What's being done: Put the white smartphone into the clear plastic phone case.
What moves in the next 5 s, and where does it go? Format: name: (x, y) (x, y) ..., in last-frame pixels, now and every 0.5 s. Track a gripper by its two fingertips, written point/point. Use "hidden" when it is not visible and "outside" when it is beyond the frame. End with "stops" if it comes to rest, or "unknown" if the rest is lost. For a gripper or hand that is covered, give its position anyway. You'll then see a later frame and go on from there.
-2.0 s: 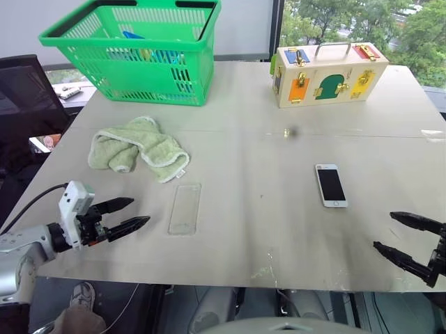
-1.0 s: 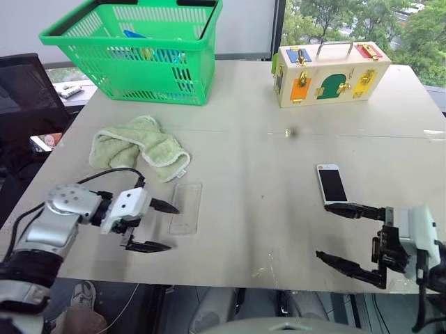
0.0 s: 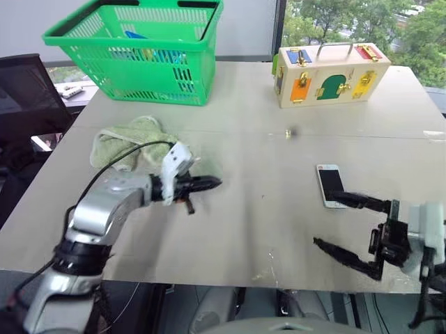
clear plastic phone case: (206, 171) (244, 158) (245, 163) (242, 163) (230, 166) (232, 167) (235, 168) (265, 184) (274, 196) (271, 201) (271, 201)
left gripper: (222, 181)/(222, 183) (255, 164)/(256, 169) (234, 149)/(239, 167) (236, 165)/(233, 182) (249, 173)/(247, 175) (241, 168)/(245, 184) (233, 175)/(232, 178) (262, 193)/(261, 196) (272, 201)/(272, 210) (263, 185)/(267, 208) (250, 164)/(260, 194)
right gripper: (328, 194)/(313, 239) (335, 176)/(318, 217) (331, 176)/(315, 217) (337, 189)/(318, 231) (341, 196)/(318, 235) (341, 199)/(319, 237) (340, 199)/(318, 237) (342, 201)/(319, 237) (343, 200)/(319, 233) (341, 189)/(326, 213) (331, 179)/(331, 194)

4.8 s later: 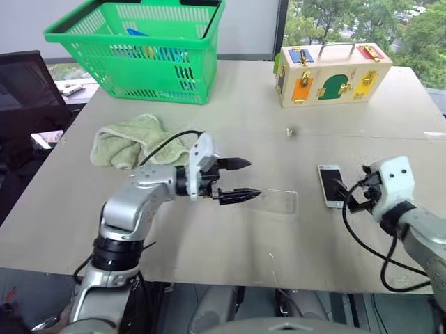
white smartphone: (333, 186) (333, 186) (331, 185) (328, 185) (325, 169) (293, 186) (274, 198) (272, 199) (274, 201) (274, 206) (276, 208)
left gripper: (252, 164)/(262, 192) (248, 166)/(258, 196) (245, 167)/(256, 199) (245, 165)/(257, 197) (239, 158)/(251, 187) (227, 175)/(237, 204) (221, 182)/(229, 212) (221, 184)/(229, 214) (222, 186)/(229, 217) (220, 189)/(228, 219) (219, 190)/(226, 221)
right gripper: (334, 180)/(336, 196) (326, 177)/(324, 190) (319, 175)/(314, 186) (329, 179)/(314, 184) (330, 164)/(312, 176) (298, 179)/(289, 198) (279, 189)/(275, 211) (275, 188)/(270, 214) (276, 188)/(270, 216) (276, 195)/(272, 220) (279, 198)/(275, 221)

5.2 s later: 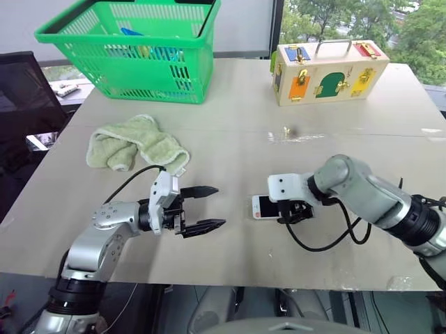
clear plastic phone case: (271, 207) (297, 187) (299, 187) (298, 187) (299, 187) (298, 186) (298, 184) (297, 182) (298, 182) (295, 182) (294, 182)
white smartphone: (279, 207) (306, 185) (309, 184) (308, 185) (310, 186) (309, 184) (309, 183) stops
left gripper: (219, 190)/(226, 221) (218, 186)/(227, 216) (224, 181)/(233, 211) (242, 183)/(250, 209) (266, 192)/(266, 194) (285, 206)/(284, 208) (264, 188)/(264, 190) (264, 180)/(264, 182) (259, 175)/(259, 177) (258, 179)/(258, 181) (257, 183)/(257, 186)
right gripper: (282, 197)/(278, 221) (308, 176)/(304, 198) (313, 171)/(310, 202) (313, 167)/(306, 187) (338, 170)/(338, 172) (340, 184)/(340, 186) (325, 197)/(325, 199) (325, 191)/(325, 193) (298, 164)/(298, 166) (291, 167)/(291, 169) (290, 174)/(290, 176)

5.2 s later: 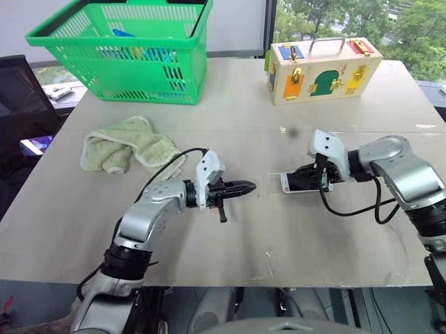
right gripper: (290, 176)/(290, 178) (285, 175)/(285, 177) (291, 183)/(291, 185) (302, 201)/(302, 203) (295, 195)/(295, 197) (289, 189)/(289, 191) (283, 186)/(283, 188) (279, 188)/(279, 190) (275, 191)/(275, 193) (284, 170)/(282, 175) (325, 168)/(322, 172)

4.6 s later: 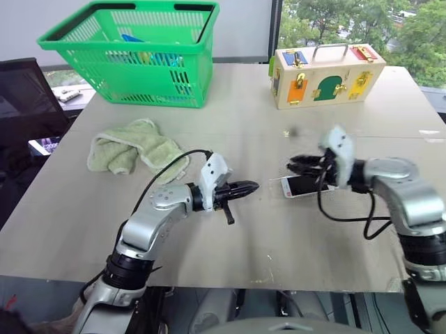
clear plastic phone case: (295, 187) (297, 186) (297, 186) (294, 186) (285, 185) (283, 184) (283, 184) (284, 184) (283, 184) stops
white smartphone: (308, 184) (309, 184) (309, 184) (298, 185) (285, 183) (283, 183) (284, 183) (284, 183) (283, 182) (281, 182) (279, 181)
left gripper: (259, 184)/(259, 186) (261, 190)/(261, 192) (269, 192)/(269, 194) (268, 189)/(268, 191) (260, 184)/(260, 186) (258, 183)/(258, 185) (258, 182)/(258, 184) (258, 182)/(258, 184) (261, 179)/(261, 181) (264, 176)/(264, 179) (268, 177)/(268, 180)
right gripper: (290, 159)/(286, 166) (334, 170)/(331, 174) (342, 179)/(341, 181) (325, 182)/(324, 185) (310, 185)/(310, 187) (310, 182)/(310, 184) (313, 179)/(313, 181) (316, 175)/(316, 177) (312, 181)/(312, 183) (308, 183)/(308, 185) (304, 183)/(304, 185)

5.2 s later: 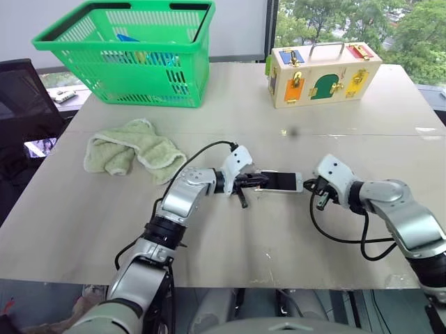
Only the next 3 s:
left gripper: (269, 179)/(269, 181) (273, 182)/(273, 184) (273, 182)/(273, 184) (274, 189)/(274, 191) (275, 187)/(275, 189) (275, 188)/(275, 190) (275, 182)/(275, 184)
right gripper: (303, 183)/(303, 185) (297, 167)/(297, 169) (295, 177)/(295, 179) (291, 182)/(291, 184) (287, 196)/(287, 198) (286, 187)/(286, 189) (284, 184)/(284, 186)

